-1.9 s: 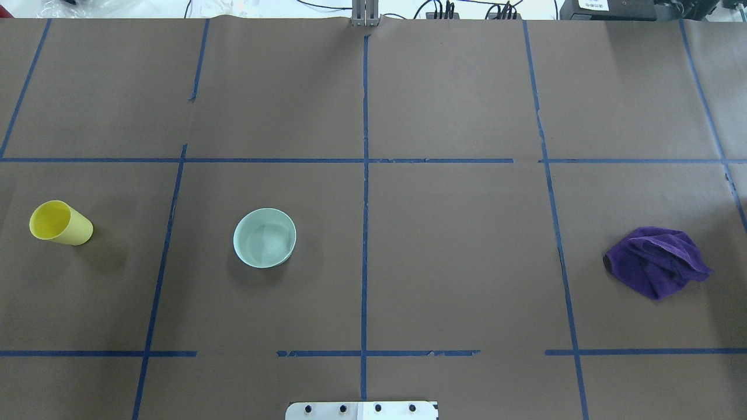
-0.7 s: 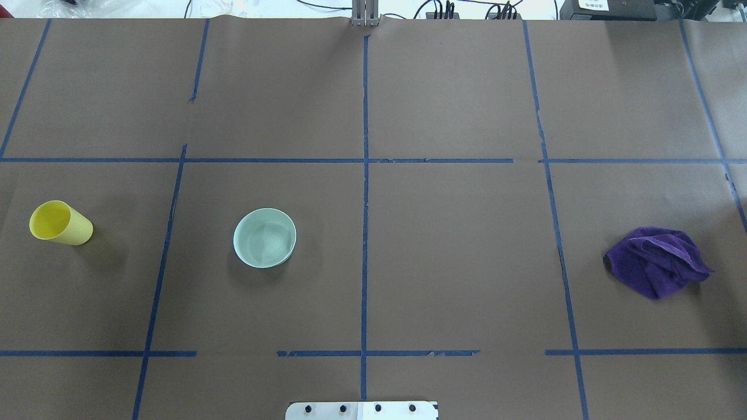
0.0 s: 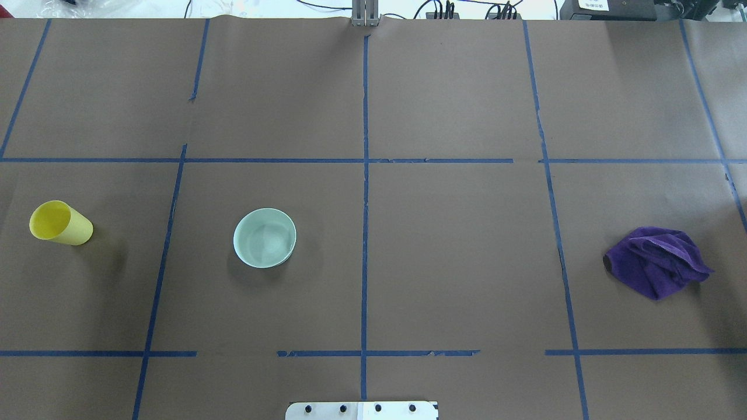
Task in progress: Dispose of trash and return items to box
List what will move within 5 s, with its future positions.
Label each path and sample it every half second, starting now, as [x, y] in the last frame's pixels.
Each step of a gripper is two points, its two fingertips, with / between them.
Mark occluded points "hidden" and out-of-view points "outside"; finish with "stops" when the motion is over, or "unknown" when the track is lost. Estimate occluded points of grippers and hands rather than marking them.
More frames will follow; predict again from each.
yellow cup: [61, 223] [61, 223] [61, 223] [61, 223] [62, 223] [63, 222] [36, 220] [4, 220] hidden hidden hidden

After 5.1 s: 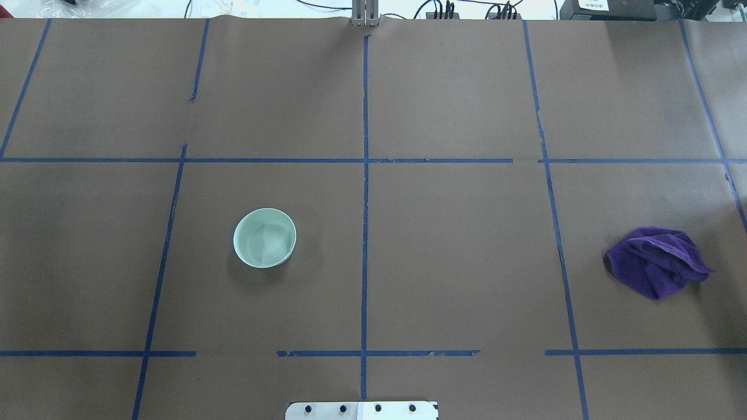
purple cloth: [657, 261] [657, 261] [657, 261] [657, 261] [657, 261] [657, 261] [657, 262] [663, 248] [711, 216] hidden hidden
right gripper: outside outside outside [693, 191]/[696, 199] [645, 217]/[652, 228] [630, 235]/[644, 251] [632, 246]/[643, 260] [685, 217]/[692, 226] outside outside outside

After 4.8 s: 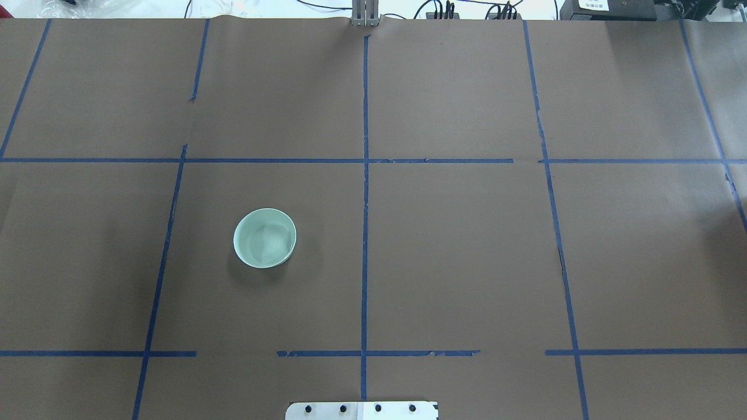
pale green bowl: [265, 238] [265, 238] [265, 238] [265, 238] [265, 238] [265, 238] [265, 235] [264, 230] [174, 210] [68, 188] [2, 174]
left gripper: outside outside outside [93, 120]/[91, 127] [195, 175]/[193, 183] [245, 211]/[238, 219] [253, 224]/[243, 229] [246, 225]/[240, 230] outside outside outside

